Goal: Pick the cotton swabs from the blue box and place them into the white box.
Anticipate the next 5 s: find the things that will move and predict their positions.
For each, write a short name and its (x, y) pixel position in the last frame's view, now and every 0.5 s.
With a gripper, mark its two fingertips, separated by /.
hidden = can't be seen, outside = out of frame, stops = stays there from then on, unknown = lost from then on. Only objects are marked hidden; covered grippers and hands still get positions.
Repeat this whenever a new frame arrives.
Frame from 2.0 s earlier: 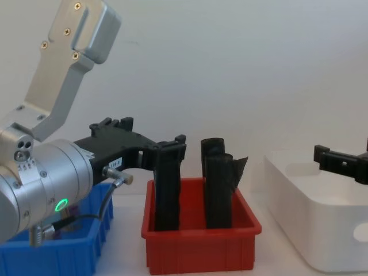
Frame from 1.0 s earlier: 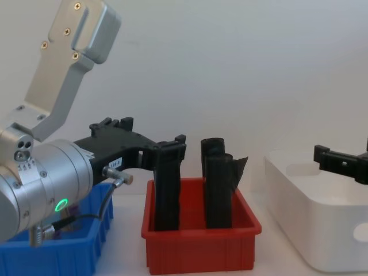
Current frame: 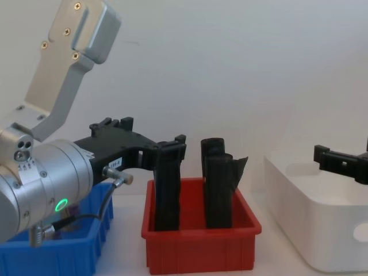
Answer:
cotton swab jar with teal lid: (45, 232) (45, 232) (45, 232) (45, 232) (45, 232) (45, 232) (45, 232) (46, 232) (51, 222) (66, 189) (92, 168)
left gripper: (182, 144)/(128, 125) (181, 144)/(128, 124) (161, 153)/(106, 138) (120, 171)/(68, 160) (91, 185)/(41, 177) (79, 197)/(32, 189) (71, 208)/(28, 201) (62, 214)/(37, 210) (65, 204)/(40, 200) (81, 167)/(57, 164) (107, 146)/(85, 144)

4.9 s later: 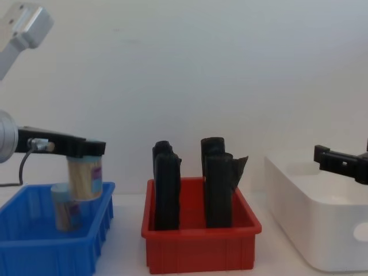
cotton swab jar with teal lid: (85, 171) (118, 158) (155, 153) (165, 151) (172, 150) (173, 150) (174, 150) (174, 150) (174, 150) (174, 149) (174, 147)
left gripper: (100, 149)/(78, 147) (133, 135)/(112, 133) (169, 127)/(151, 126) (179, 125)/(162, 123) (186, 123)/(170, 121) (187, 123)/(171, 121) stops
right gripper: (319, 155)/(367, 146) (319, 155)/(367, 146) (319, 155)/(367, 146) (298, 160)/(348, 147) (270, 166)/(317, 150) (230, 173)/(273, 154) (189, 181)/(228, 159) (178, 177)/(216, 156) (167, 173)/(205, 154) (161, 167)/(192, 152) (159, 160)/(181, 150)

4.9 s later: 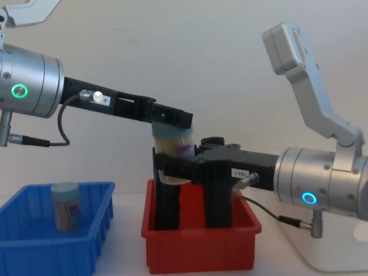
cotton swab jar with teal lid: (174, 147) (176, 144) (204, 141) (250, 137) (306, 137) (327, 144) (326, 173) (343, 227) (357, 235) stops
left gripper: (187, 121)/(171, 119) (194, 123)/(166, 119) (195, 123)/(166, 119) (195, 123)/(166, 119) (195, 123)/(166, 119) (195, 123)/(166, 119) (195, 123)/(166, 119) (195, 123)/(166, 119) (195, 123)/(166, 119) (194, 127)/(163, 121) (193, 134)/(157, 125)
right gripper: (159, 162)/(181, 151) (160, 156)/(183, 146) (187, 153)/(210, 144) (234, 148)/(258, 142) (288, 147)/(313, 143) (310, 152)/(335, 150) (309, 160)/(337, 158) (302, 157)/(341, 155) (302, 141)/(344, 138) (305, 132)/(348, 128) (308, 134)/(353, 129)

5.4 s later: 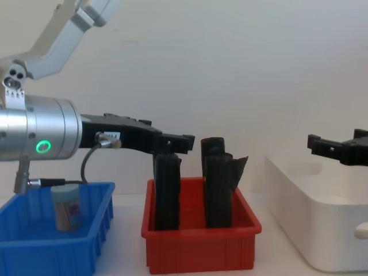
black garbage bag roll: (219, 201) (219, 201) (219, 201) (219, 201) (219, 201) (219, 201) (219, 201) (219, 201) (219, 200) (220, 195) (223, 168)
left gripper: (190, 143)/(147, 127) (187, 146)/(138, 127) (183, 145)/(131, 125) stops
right gripper: (312, 143)/(359, 136) (316, 151)/(365, 142) (318, 155)/(367, 146) (318, 155)/(367, 146) (310, 160)/(361, 148) (285, 164)/(331, 150) (252, 167)/(293, 151) (223, 175)/(259, 156) (205, 180)/(234, 162) (206, 173)/(228, 161) (211, 145)/(233, 134)

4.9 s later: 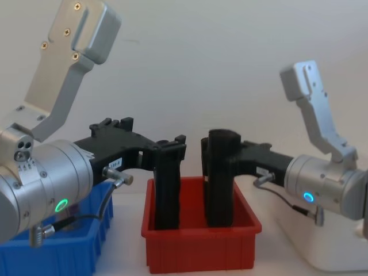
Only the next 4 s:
black garbage bag roll: (221, 179) (240, 133) (277, 109) (306, 117) (313, 138) (317, 151) hidden hidden hidden
right gripper: (208, 156)/(230, 144) (228, 107)/(251, 99) (265, 82)/(289, 77) (293, 89)/(319, 84) (300, 110)/(325, 105) (303, 124)/(330, 118) (300, 127)/(333, 119) (297, 129)/(337, 121) (296, 131)/(339, 122)

